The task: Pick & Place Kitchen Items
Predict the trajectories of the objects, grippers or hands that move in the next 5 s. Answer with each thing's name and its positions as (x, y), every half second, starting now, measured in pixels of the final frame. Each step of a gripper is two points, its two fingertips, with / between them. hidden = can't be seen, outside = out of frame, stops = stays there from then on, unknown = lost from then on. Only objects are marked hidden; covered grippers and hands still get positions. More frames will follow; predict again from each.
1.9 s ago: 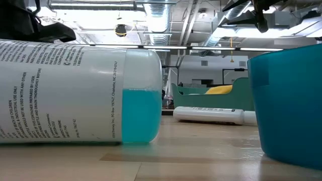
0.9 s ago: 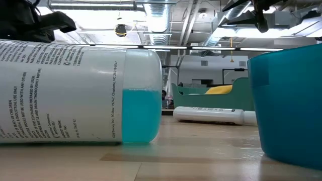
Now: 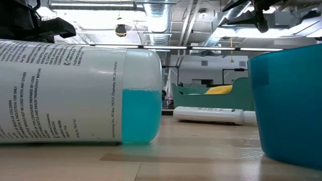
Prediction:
robot's left gripper: (36, 85)/(36, 85) (34, 86)/(40, 85) (29, 85)/(45, 81) (37, 69)/(53, 62) (55, 52)/(65, 42) (77, 37)/(85, 25) outside outside outside outside outside

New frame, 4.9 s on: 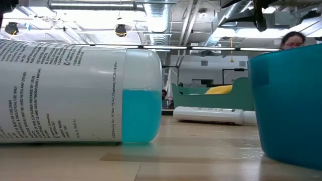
spray bottle with blue liquid: (75, 94) (75, 94) (75, 94) (75, 94) (116, 94) (134, 95) (136, 95) (136, 95) (137, 95) stops

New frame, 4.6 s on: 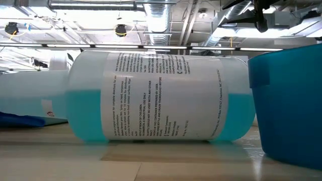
robot's left gripper: outside outside outside outside outside outside outside outside outside (48, 30)/outside (30, 85)/outside
robot's right gripper: (222, 11)/(225, 23) (220, 13)/(224, 25) (215, 12)/(219, 25) (218, 8)/(221, 21) (218, 8)/(221, 21) (218, 8)/(221, 21) (218, 8)/(221, 21) (218, 8)/(221, 21) (217, 6)/(220, 20) stops

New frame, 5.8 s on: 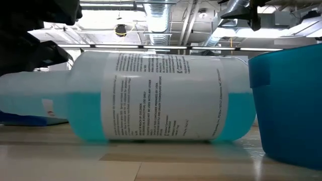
spray bottle with blue liquid: (138, 96) (99, 78) (44, 68) (9, 71) hidden hidden hidden hidden hidden hidden hidden
robot's left gripper: (6, 107)/outside outside outside outside outside outside outside outside outside outside outside

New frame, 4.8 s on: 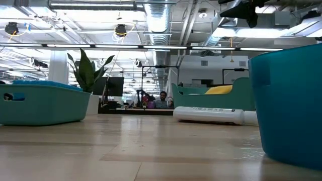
robot's right gripper: (218, 4)/(219, 16) (218, 4)/(219, 16) (218, 4)/(219, 16) (217, 5)/(219, 17) (217, 7)/(219, 19) (215, 15)/(218, 26) (213, 19)/(217, 30) stops

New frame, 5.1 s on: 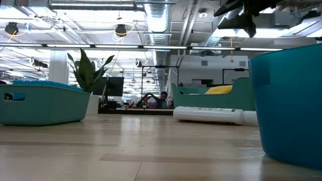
spray bottle with blue liquid: hidden hidden (80, 53) (111, 58) (143, 64) (125, 63) (123, 65) (120, 66) stops
robot's right gripper: (213, 17)/(217, 28) (213, 17)/(217, 28) (214, 14)/(217, 26) (215, 11)/(217, 23) (215, 10)/(217, 22) (215, 8)/(217, 21) (215, 5)/(216, 19) outside/(214, 14) outside outside outside

